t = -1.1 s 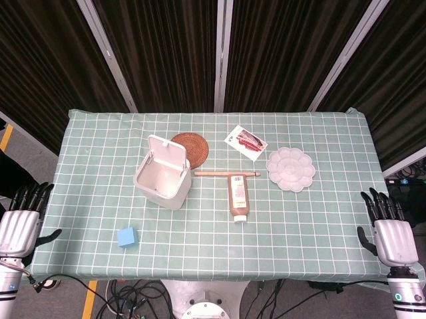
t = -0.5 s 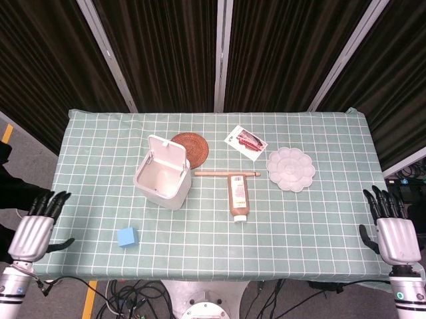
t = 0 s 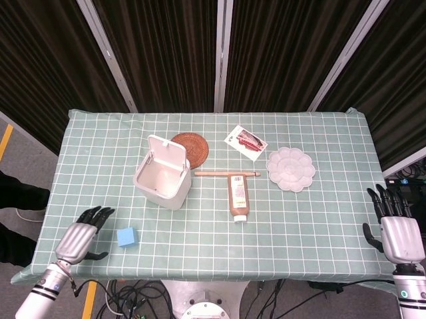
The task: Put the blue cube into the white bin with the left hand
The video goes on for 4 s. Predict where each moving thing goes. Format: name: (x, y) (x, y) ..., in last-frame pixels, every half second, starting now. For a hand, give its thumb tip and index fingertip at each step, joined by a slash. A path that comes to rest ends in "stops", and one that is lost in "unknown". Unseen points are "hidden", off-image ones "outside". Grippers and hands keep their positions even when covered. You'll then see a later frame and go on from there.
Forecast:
blue cube: (127, 237) (127, 237) (127, 237) (122, 232) (110, 219) (124, 183) (162, 171) (170, 180) (172, 191)
left hand: (108, 253)/(114, 210) (119, 252)/(127, 212) (128, 251)/(135, 219) (127, 243)/(131, 219) (117, 229)/(116, 208) (131, 193)/(129, 172) (166, 182)/(169, 155) (150, 187)/(155, 151) (118, 191)/(120, 156)
right hand: (365, 224)/(368, 189) (367, 224)/(371, 189) (368, 224)/(373, 190) stops

